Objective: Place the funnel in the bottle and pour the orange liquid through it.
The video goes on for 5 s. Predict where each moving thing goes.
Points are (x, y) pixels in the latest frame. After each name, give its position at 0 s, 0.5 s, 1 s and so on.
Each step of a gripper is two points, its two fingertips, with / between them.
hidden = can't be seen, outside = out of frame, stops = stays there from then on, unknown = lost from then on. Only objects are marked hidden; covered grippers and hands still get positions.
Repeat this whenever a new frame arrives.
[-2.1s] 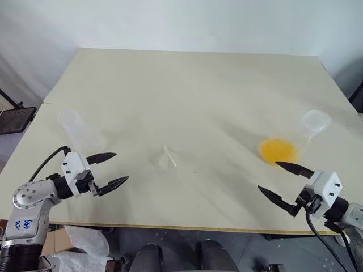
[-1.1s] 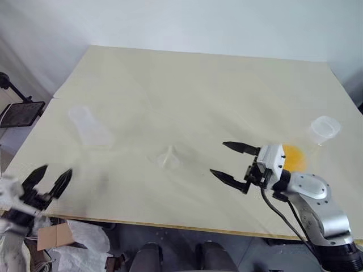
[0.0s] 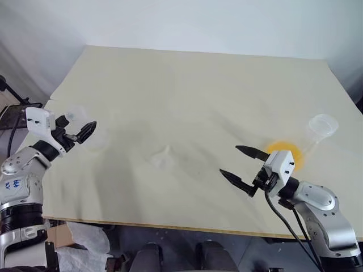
small translucent plastic bottle: (88, 129) (100, 127) (166, 106) (199, 136) (205, 144) (204, 144) (202, 144) (207, 144) (205, 144) stops
clear funnel: (162, 158) (152, 153) (154, 147) (163, 150) (172, 154) (177, 158) (168, 158) (173, 158) (179, 158) (178, 156) (171, 154)
large clear conical flask: (299, 142) (299, 142) (307, 145) (304, 144) (303, 143) (302, 142) (299, 141) (306, 144) (303, 143) stops
left gripper: (72, 114)/(96, 121) (88, 110)/(109, 115) (172, 81)/(178, 99) (210, 116)/(215, 135) (205, 121)/(211, 143) (171, 119)/(176, 141) (113, 141)/(127, 158) (125, 154)/(139, 171) (159, 146)/(170, 163) (165, 145)/(174, 158) (164, 147)/(168, 152)
right gripper: (220, 169)/(235, 146) (221, 169)/(238, 147) (233, 174)/(252, 152) (246, 186)/(271, 166) (247, 185)/(274, 166) (234, 176)/(257, 155) (213, 176)/(229, 150) (213, 179)/(227, 153) (217, 178)/(234, 155) stops

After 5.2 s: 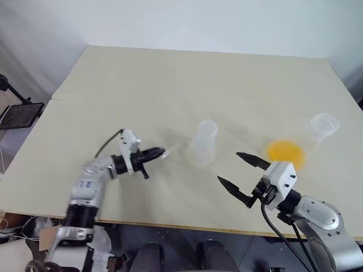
clear funnel: (168, 154) (174, 130) (200, 116) (202, 108) (203, 102) (205, 101) (209, 110) (214, 120) (207, 122) stops
large clear conical flask: (301, 141) (308, 144) (304, 140) (304, 139) (303, 139) (302, 139) (302, 139) (302, 138) (299, 138) stops
left gripper: (163, 148)/(166, 150) (165, 123)/(168, 126) (195, 112)/(197, 114) (197, 104)/(198, 106) (197, 97)/(198, 99) (199, 95)/(200, 97) (207, 102)/(208, 104) (214, 109)/(216, 112) (191, 116)/(195, 131) (165, 137)/(170, 161) (158, 143)/(163, 169)
right gripper: (217, 176)/(236, 153) (239, 163)/(266, 142) (245, 167)/(276, 149) (245, 171)/(277, 155) (245, 172)/(277, 156) (245, 171)/(278, 155) (243, 168)/(276, 153) (242, 166)/(275, 151) (274, 170)/(311, 160) (313, 175)/(354, 172) (313, 153)/(352, 152)

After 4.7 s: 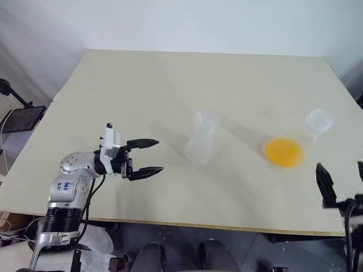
large clear conical flask: (298, 138) (298, 138) (298, 139) (291, 134) (272, 117) (260, 100) (256, 89) (257, 84) (258, 79) (255, 83) (256, 82)
left gripper: (159, 142)/(164, 168) (157, 143)/(163, 169) (155, 145)/(162, 171) (155, 144)/(162, 170) (157, 141)/(165, 166) (159, 136)/(169, 162) (163, 137)/(173, 162) (164, 137)/(175, 162) (166, 138)/(176, 163) (167, 138)/(178, 163) (168, 138)/(179, 162)
right gripper: (319, 163)/(360, 161) (309, 146)/(347, 146) (299, 130)/(334, 132) (287, 118)/(314, 116) (257, 110)/(279, 96) (233, 107)/(248, 84) (224, 108)/(233, 83) (223, 107)/(230, 82) (223, 106)/(227, 81) (221, 110)/(224, 87) (222, 110)/(226, 86)

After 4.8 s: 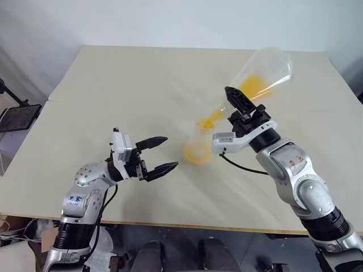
large clear conical flask: (255, 83) (257, 81) (258, 78) (260, 74) (260, 72) (261, 71) (261, 69) (262, 71) (264, 75) (280, 90) (296, 118)
left gripper: (168, 138)/(179, 163) (169, 137)/(180, 162) (169, 135)/(181, 160) (169, 133)/(182, 158) (170, 132)/(182, 157) (171, 132)/(183, 156) stops
right gripper: (222, 110)/(225, 87) (223, 109)/(226, 85) (224, 107)/(227, 83) (224, 105)/(227, 81) (225, 103)/(227, 79) (225, 102)/(227, 78) (225, 101)/(226, 77) (227, 97)/(233, 72) (231, 90)/(244, 65) (262, 86)/(284, 72) (296, 99)/(324, 100)

